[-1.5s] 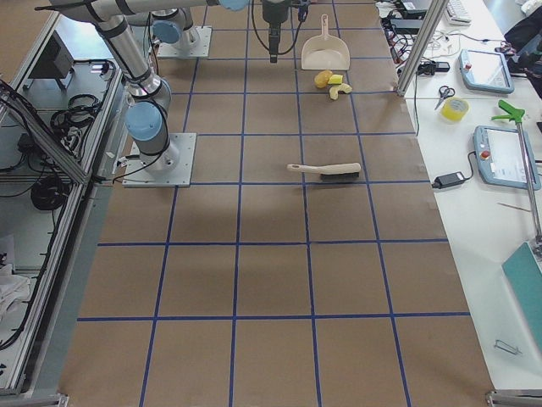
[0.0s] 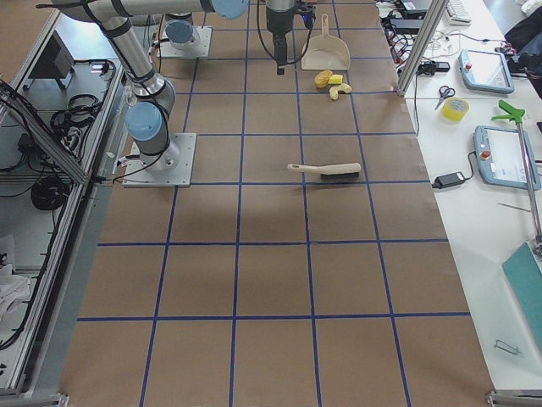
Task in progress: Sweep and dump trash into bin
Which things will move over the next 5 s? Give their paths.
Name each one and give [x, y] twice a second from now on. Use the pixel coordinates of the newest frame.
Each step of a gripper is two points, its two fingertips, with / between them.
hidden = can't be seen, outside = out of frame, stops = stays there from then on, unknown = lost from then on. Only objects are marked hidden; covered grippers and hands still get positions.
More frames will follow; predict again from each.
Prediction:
beige hand brush with black bristles: [331, 170] [331, 170] [331, 170] [331, 170] [331, 170] [331, 170] [331, 170] [331, 170] [332, 169] [333, 163] [335, 157]
robot's left gripper: outside outside/[314, 2] [333, 8]/[316, 11] [338, 18]/[322, 20] [335, 26]/[320, 28] [330, 30]/[321, 30] [328, 31]/[322, 31] stops
robot's right gripper: [278, 58]/[280, 74] [282, 98]/[288, 115] [288, 133]/[295, 152] [291, 148]/[296, 168] [292, 155]/[297, 176] [293, 160]/[297, 180] [295, 163]/[298, 182] [296, 166]/[299, 181] [298, 164]/[299, 176] [302, 167]/[303, 173] [303, 157]/[304, 163]

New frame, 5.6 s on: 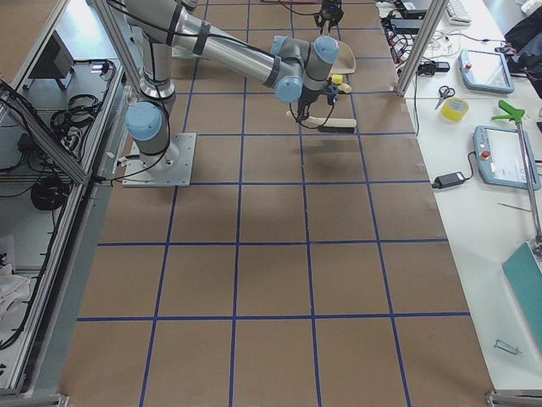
beige hand brush with black bristles: [329, 124] [326, 111] [324, 98] [323, 89] [323, 81] [322, 73] [319, 61] [316, 52] [319, 54] [322, 55] [327, 65]
orange-brown toy potato: hidden hidden [323, 78] [322, 76] [322, 72] [322, 66] [322, 57] [323, 49] stops
yellow sponge piece: [335, 79] [335, 79] [335, 79] [336, 77] [337, 72] [338, 67] [338, 61] [339, 56] stops
pale curved bread piece: [340, 90] [340, 90] [340, 89] [342, 87] [344, 83] [344, 78] [340, 74] [337, 70] stops
robot's right gripper: [298, 116]/[298, 121] [290, 95]/[289, 100] [291, 89]/[290, 93] [294, 84]/[293, 88] [295, 77]/[294, 82] [297, 61]/[296, 65] [294, 47]/[292, 51] [291, 35]/[289, 39] [291, 30]/[289, 35] [295, 40]/[293, 44] [300, 58]/[299, 62]

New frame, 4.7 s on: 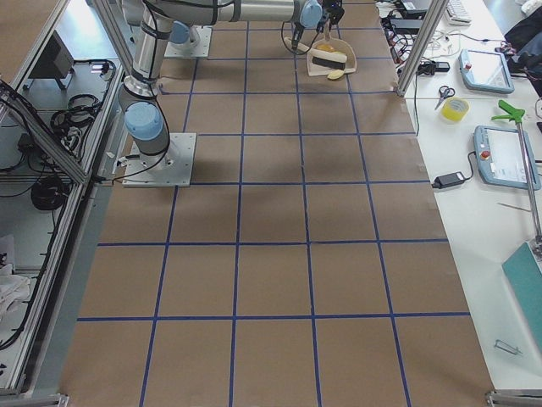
beige hand brush with black bristles: [323, 56] [329, 70] [334, 74] [335, 72] [334, 68] [336, 66] [339, 64] [342, 95] [345, 126] [347, 153] [344, 162]
beige dustpan: [331, 56] [331, 56] [331, 56] [331, 56] [331, 56] [331, 56] [331, 56] [331, 40] [332, 23] [332, 9] hidden
orange-brown toy potato: [325, 49] [324, 51] [324, 52] [324, 52] [324, 52] [325, 51] [326, 50] [324, 36] [322, 20] [321, 8] hidden
yellow sponge piece: [338, 55] [338, 55] [338, 55] [339, 55] [340, 54] [340, 54] [340, 53] [340, 38] [339, 23] [338, 10] hidden
pale curved bread piece: [337, 72] [338, 68] [338, 68] [337, 65] [336, 62] [335, 60] [335, 59] [335, 44] [334, 29] [334, 16] hidden
robot's left gripper: [329, 32]/[323, 33] [329, 32]/[323, 33] [329, 32]/[323, 33] [329, 33]/[323, 33] [329, 33]/[323, 33] [329, 32]/[323, 33] [329, 32]/[323, 32] [329, 32]/[323, 33] [329, 22]/[322, 23] outside outside
robot's right gripper: [296, 46]/[295, 50] [301, 63]/[300, 67] [307, 71]/[307, 75] [312, 71]/[312, 75] [309, 65]/[308, 69] [306, 56]/[306, 60] [311, 58]/[311, 62] [320, 75]/[320, 80] [319, 116]/[319, 121] [313, 153]/[314, 159] [310, 164]/[311, 169]

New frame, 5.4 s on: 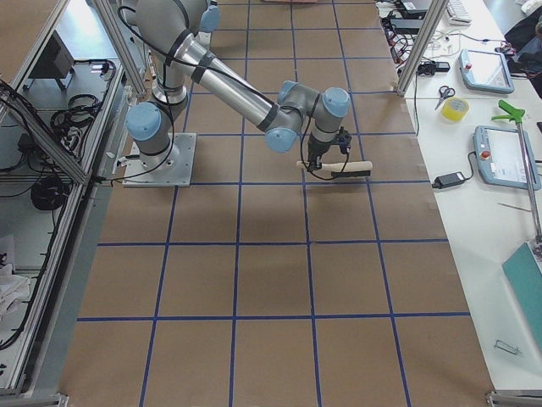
robot's left gripper: outside outside outside outside outside outside outside outside outside outside [333, 19]/[327, 18]
robot's right gripper: [309, 166]/[310, 171] [306, 166]/[307, 171] [304, 166]/[305, 172] [306, 161]/[307, 176] [308, 148]/[310, 167] [304, 132]/[305, 152] [302, 122]/[300, 142] [303, 114]/[301, 135] [308, 95]/[307, 113] [304, 75]/[306, 93] [295, 68]/[297, 86]

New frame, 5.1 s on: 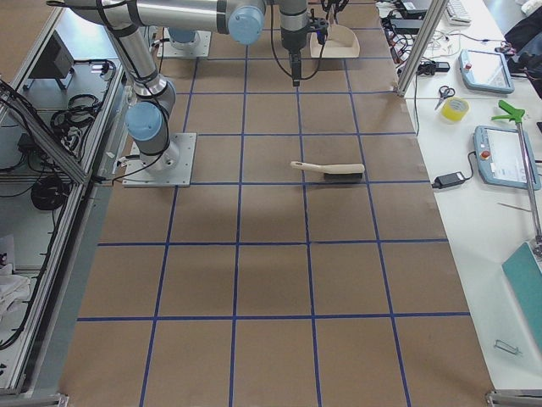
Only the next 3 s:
beige dustpan: [335, 41] [332, 45] [330, 50] stops
robot's left gripper: [333, 22]/[327, 22] [329, 29]/[323, 29] [331, 29]/[320, 29] [338, 19]/[321, 19] [333, 5]/[315, 7] outside outside

